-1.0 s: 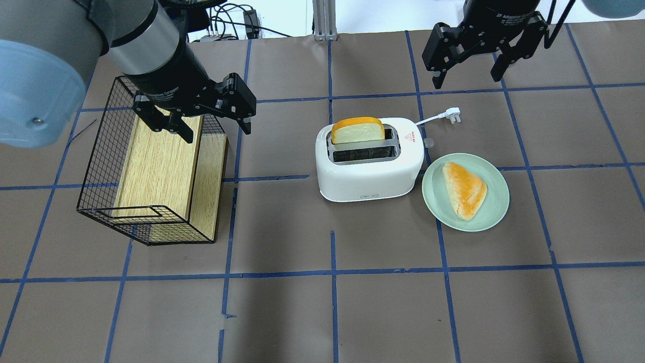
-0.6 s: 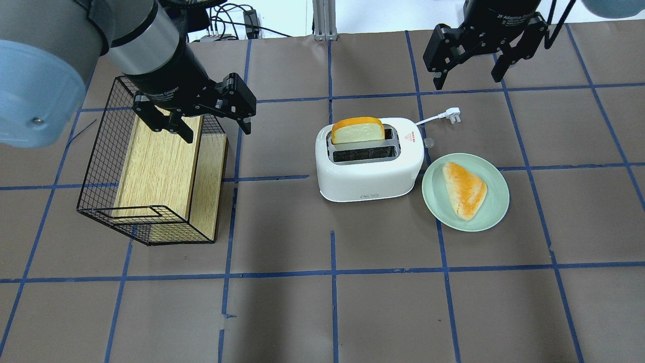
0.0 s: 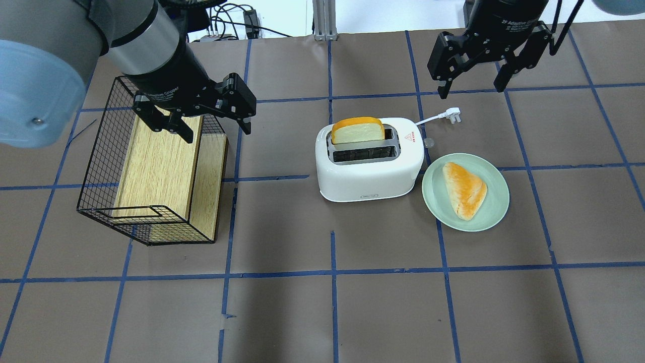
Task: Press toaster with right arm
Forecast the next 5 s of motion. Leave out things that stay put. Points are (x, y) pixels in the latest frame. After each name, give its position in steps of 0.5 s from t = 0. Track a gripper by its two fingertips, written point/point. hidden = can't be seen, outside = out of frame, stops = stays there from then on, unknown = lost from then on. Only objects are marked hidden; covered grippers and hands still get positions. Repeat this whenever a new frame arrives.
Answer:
right gripper: (442, 97)/(499, 90) (450, 96)/(483, 93) (458, 96)/(468, 97) (450, 110)/(455, 112) (442, 126)/(446, 128) (438, 137)/(443, 139) (436, 142)/(441, 144) (434, 145)/(439, 147) (432, 148)/(437, 150) stops

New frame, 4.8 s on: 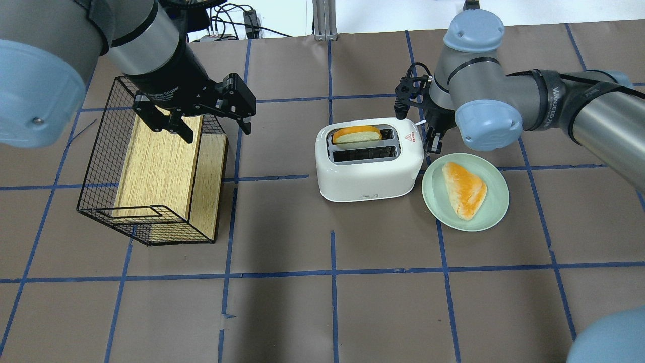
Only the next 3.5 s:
right gripper: (429, 151)/(434, 153) (428, 153)/(433, 155) (432, 139)/(437, 141) (437, 120)/(442, 122) (449, 97)/(454, 99) (448, 102)/(454, 102) (449, 105)/(475, 102) (451, 107)/(504, 99)

